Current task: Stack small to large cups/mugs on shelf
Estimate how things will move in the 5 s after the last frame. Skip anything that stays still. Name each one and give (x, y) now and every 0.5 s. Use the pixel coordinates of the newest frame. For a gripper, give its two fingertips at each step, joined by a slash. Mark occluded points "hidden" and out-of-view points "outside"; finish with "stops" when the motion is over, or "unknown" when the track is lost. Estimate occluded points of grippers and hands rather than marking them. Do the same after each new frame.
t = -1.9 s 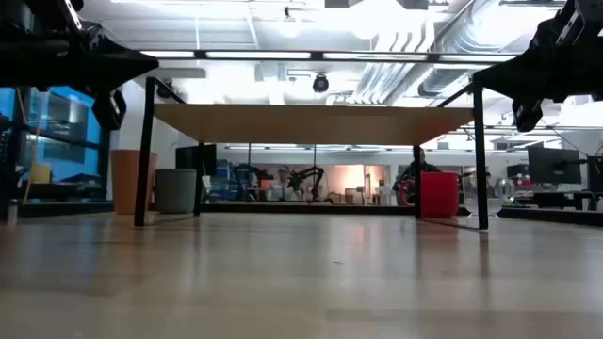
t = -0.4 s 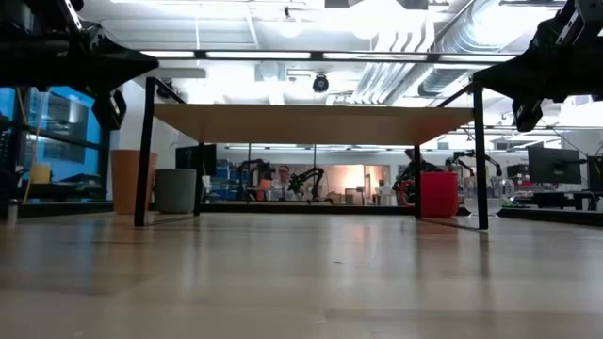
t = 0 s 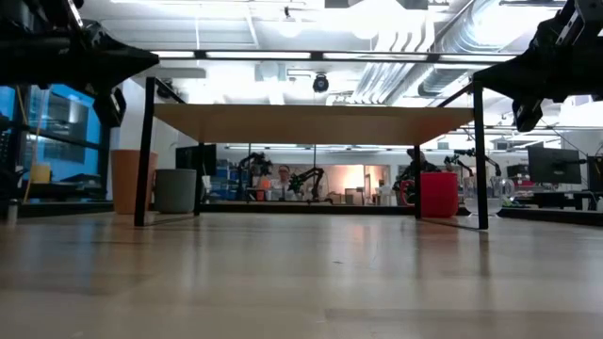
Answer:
robot's left gripper: (162, 40)/(162, 40) (156, 8)/(156, 8) outside outside (147, 23)/(147, 22) (169, 1)/(169, 1) outside outside outside (171, 23)/(185, 12) (154, 84)/(173, 87)
robot's right gripper: (472, 80)/(472, 80) (472, 80)/(472, 80) (472, 80)/(472, 80) (472, 80)/(472, 80) (472, 80)/(472, 80) (472, 80)/(472, 80) (489, 8)/(489, 8) outside outside outside outside

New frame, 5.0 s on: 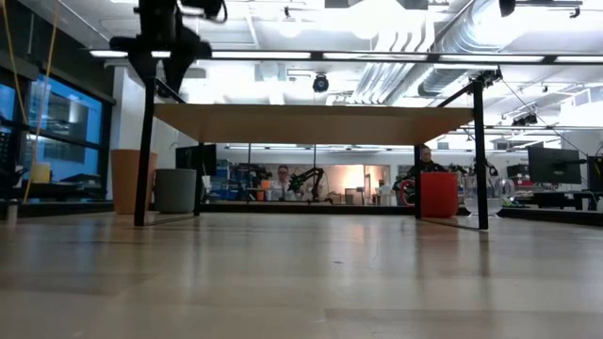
terracotta cup: (133, 182) (133, 182) (133, 182) (133, 182) (123, 169) (145, 107) (206, 48) (236, 52) (229, 72) (226, 80) (227, 80)
robot's left gripper: (154, 84)/(173, 87) (149, 116)/(166, 118) (149, 140)/(167, 141) (148, 140)/(156, 141) (144, 137)/(145, 137) (165, 63)/(165, 62) outside (243, 4)/(243, 4) (238, 38)/(238, 38) (236, 41)/(236, 41) (233, 43)/(238, 40)

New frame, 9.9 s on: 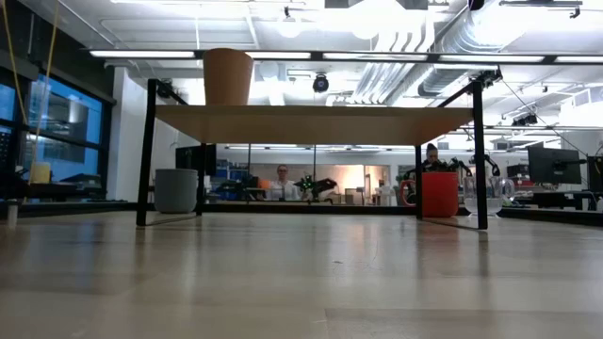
mustard yellow cup: hidden hidden hidden hidden hidden (211, 34) (207, 37) (195, 54) (204, 59) stops
robot's left gripper: outside outside outside outside outside outside (194, 9)/(194, 9) (186, 30)/(187, 29) (185, 34)/(190, 29) (199, 3)/outside outside

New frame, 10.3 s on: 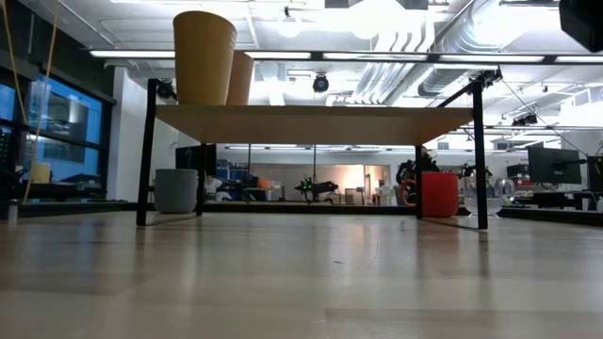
red and white mug: hidden hidden hidden (393, 35) (390, 57) (395, 52) (431, 66) (419, 71) (417, 73) (405, 76) (402, 77)
robot's right gripper: outside outside outside (398, 25)/(398, 25) (396, 65)/(396, 65) (405, 54)/(405, 54) (436, 67)/(436, 67) (425, 78)/(425, 78) (423, 79)/(424, 80) (421, 78)/(425, 83) (409, 75)/(414, 81)

